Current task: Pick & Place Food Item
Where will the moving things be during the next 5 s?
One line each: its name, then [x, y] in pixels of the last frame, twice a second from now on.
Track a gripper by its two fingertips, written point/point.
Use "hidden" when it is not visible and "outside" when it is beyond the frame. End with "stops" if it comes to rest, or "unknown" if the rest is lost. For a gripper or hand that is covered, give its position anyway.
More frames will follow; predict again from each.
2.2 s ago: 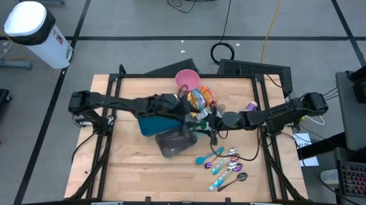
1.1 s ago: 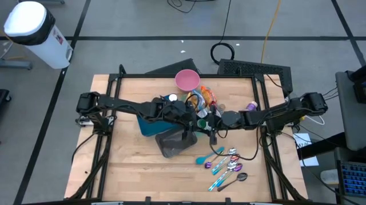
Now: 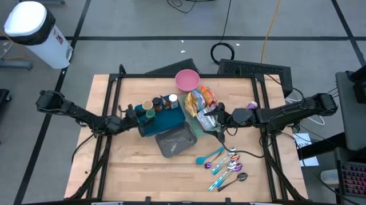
green-lidded spice jar: [151, 116] [152, 119] [154, 122] [156, 123] stops
small brown-topped spice jar: hidden hidden hidden hidden hidden hidden [222, 108] [224, 105] [226, 102] stops
robot's left gripper: [151, 111]/[154, 117] [153, 115]/[156, 121] [153, 116]/[157, 124] [154, 118]/[158, 126] [162, 119]/[164, 128] [169, 121]/[170, 131] [169, 118]/[171, 128] stops
robot's right gripper: [203, 131]/[204, 115] [203, 130]/[204, 115] [203, 130]/[204, 115] [203, 130]/[204, 115] [208, 119]/[213, 105] [225, 106]/[235, 97] [219, 107]/[226, 97] [224, 101]/[234, 93] [224, 103]/[233, 95] [223, 106]/[231, 98] [223, 105]/[230, 99]

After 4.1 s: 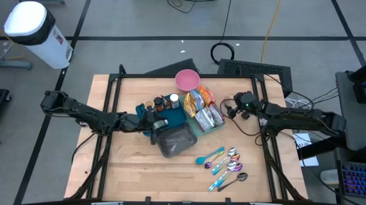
small brown-topped spice jar: [226, 102] [226, 101] [225, 100] [224, 99] [224, 99] [223, 99] [224, 98] [226, 93] [217, 104] [208, 115] [201, 124]
robot's left gripper: [169, 118]/[171, 128] [169, 118]/[171, 128] [169, 118]/[171, 128] [169, 119]/[171, 128] [169, 119]/[171, 128] [169, 119]/[171, 128] [169, 119]/[171, 128] [169, 119]/[171, 128] [180, 112]/[182, 121] [201, 119]/[201, 129] [201, 115]/[203, 125]
robot's right gripper: [225, 105]/[234, 96] [222, 106]/[230, 97] [224, 105]/[229, 100] [226, 101]/[226, 100] [224, 102]/[229, 98] [220, 101]/[226, 95] [219, 99]/[223, 95] [222, 93]/[226, 89] [216, 109]/[218, 103] [202, 128]/[202, 121] [199, 129]/[199, 122]

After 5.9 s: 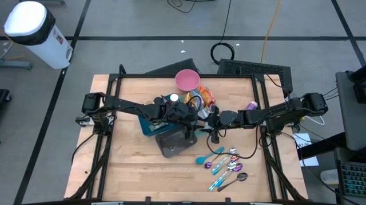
small brown-topped spice jar: [201, 125] [201, 125] [200, 125] [192, 121] [171, 116] [153, 117] [148, 118] [147, 120] stops
robot's left gripper: [203, 119]/[204, 126] [202, 120]/[203, 130] [203, 119]/[204, 128] [199, 118]/[200, 125] [169, 106]/[172, 112] [152, 114]/[156, 118] [147, 114]/[151, 117] [145, 113]/[154, 121] [154, 112]/[159, 120] [156, 108]/[161, 117] [155, 108]/[160, 117]
robot's right gripper: [199, 129]/[199, 122] [199, 128]/[199, 122] [198, 129]/[199, 122] [198, 130]/[198, 120] [202, 131]/[202, 117] [202, 131]/[202, 117] [202, 131]/[202, 117] [202, 131]/[203, 117] [225, 113]/[234, 105] [242, 113]/[255, 111] [227, 114]/[239, 111]

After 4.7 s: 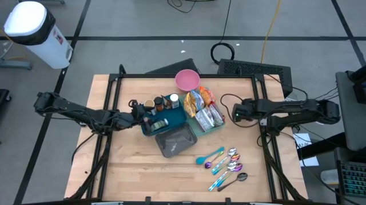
purple bottle with dark cap: hidden hidden hidden hidden hidden hidden [209, 105] [195, 117] [192, 118] [191, 117] [187, 117]
robot's left gripper: [155, 108]/[160, 117] [155, 108]/[160, 117] [155, 108]/[160, 116] [155, 108]/[160, 116] [155, 108]/[160, 116] [155, 108]/[160, 116] [157, 107]/[162, 115] [175, 103]/[179, 116] [193, 106]/[196, 122] [194, 112]/[196, 122] [185, 106]/[187, 114]
robot's right gripper: [240, 116]/[253, 114] [220, 109]/[229, 101] [240, 109]/[246, 98] [252, 115]/[254, 103] [254, 113]/[255, 107] [252, 106]/[254, 101] [206, 111]/[207, 105] [192, 123]/[192, 117] [192, 124]/[192, 118] [193, 124]/[193, 118] [192, 124]/[193, 115]

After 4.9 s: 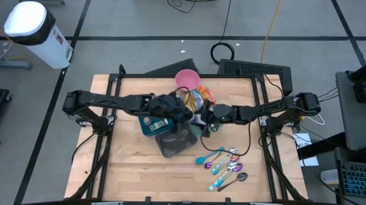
purple bottle with dark cap: [189, 117] [180, 116] [170, 116] [162, 115] [161, 116] stops
robot's left gripper: [189, 108]/[191, 116] [168, 99]/[171, 106] [168, 109]/[172, 115] [160, 108]/[165, 113] [154, 111]/[158, 116] [152, 112]/[160, 121] [155, 106]/[161, 116] [135, 93]/[139, 104] [135, 93]/[141, 101] [139, 100]/[144, 108] [140, 101]/[145, 110]
robot's right gripper: [192, 124]/[192, 116] [200, 124]/[201, 113] [201, 123]/[202, 112] [201, 123]/[202, 112] [201, 123]/[202, 113] [202, 123]/[202, 113] [202, 123]/[203, 113] [220, 119]/[220, 107] [228, 112]/[230, 101] [238, 107]/[239, 97] [235, 110]/[236, 100]

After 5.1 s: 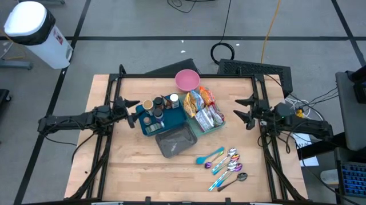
turquoise plastic spoon: [209, 156] [209, 156] [209, 156] [209, 156] [209, 156] [209, 156] [209, 156] [207, 153] [191, 146] [175, 140] [175, 141]
robot's right gripper: [234, 110]/[235, 101] [232, 111]/[234, 102] [240, 106]/[239, 98] [238, 113]/[235, 104] [212, 149]/[209, 139] [210, 157]/[208, 149] [209, 155]/[208, 150] [209, 153]/[209, 152] [194, 145]/[194, 145] [176, 141]/[176, 141] [177, 143]/[177, 141]

